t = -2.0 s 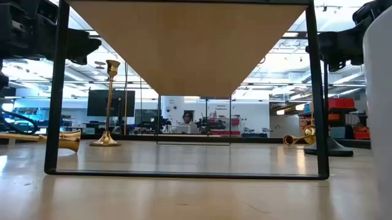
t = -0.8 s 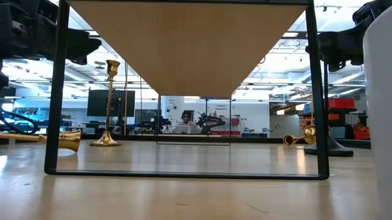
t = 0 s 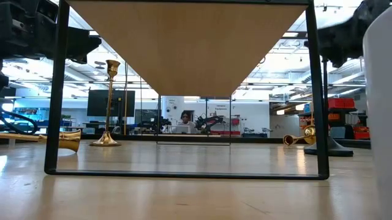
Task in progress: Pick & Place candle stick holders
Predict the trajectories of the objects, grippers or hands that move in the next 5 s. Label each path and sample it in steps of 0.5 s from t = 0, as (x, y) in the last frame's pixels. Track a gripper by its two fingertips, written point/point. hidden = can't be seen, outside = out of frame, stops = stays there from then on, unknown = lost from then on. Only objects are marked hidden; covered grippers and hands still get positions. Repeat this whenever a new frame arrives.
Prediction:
gold candlestick holder: (303, 136) (303, 136) (303, 136) (303, 136) (303, 136) (304, 136) (305, 136) (306, 136) (311, 136) (315, 136) (288, 125)
robot's left gripper: (99, 42)/(88, 36) (100, 37)/(89, 31) (103, 36)/(96, 30) stops
robot's right gripper: (298, 20)/(296, 30) (305, 3)/(308, 13) (277, 7)/(280, 9) (279, 71)/(277, 65) (299, 101)/(292, 97) (296, 120)/(288, 115) (301, 131)/(292, 126) (299, 134)/(293, 130) (298, 132)/(297, 132) (299, 132)/(298, 131) (269, 107)/(268, 107)

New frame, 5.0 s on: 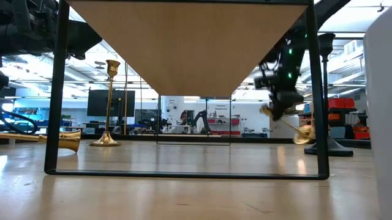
gold candlestick holder: (288, 125) (262, 76) hidden hidden hidden hidden hidden hidden hidden hidden hidden
robot's right gripper: (269, 107)/(268, 107) (249, 55)/(250, 55) (232, 6)/(232, 6) (204, 16)/(204, 17) (189, 29)/(189, 30) (191, 36)/(191, 36) (190, 41)/(190, 41) (189, 39)/(190, 41) (188, 38)/(190, 41) stops

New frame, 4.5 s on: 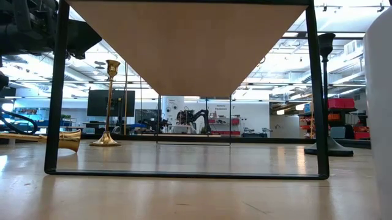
robot's right gripper: (189, 38)/(190, 41) (189, 35)/(192, 40) (209, 38)/(212, 43) (265, 34)/(265, 41) (322, 22)/(319, 33) (332, 53)/(328, 64) (322, 66)/(318, 76) (309, 68)/(305, 77) (309, 68)/(304, 77) (308, 69)/(305, 76) (304, 73)/(303, 73)

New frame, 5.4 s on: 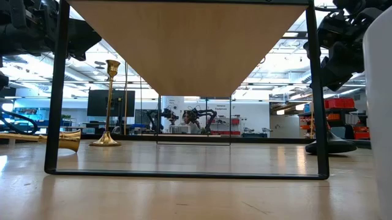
black candlestick holder: (321, 97) (314, 63) hidden hidden hidden hidden hidden hidden hidden hidden hidden
robot's right gripper: (302, 72)/(302, 72) (293, 39)/(293, 39) outside outside outside outside outside outside outside outside outside

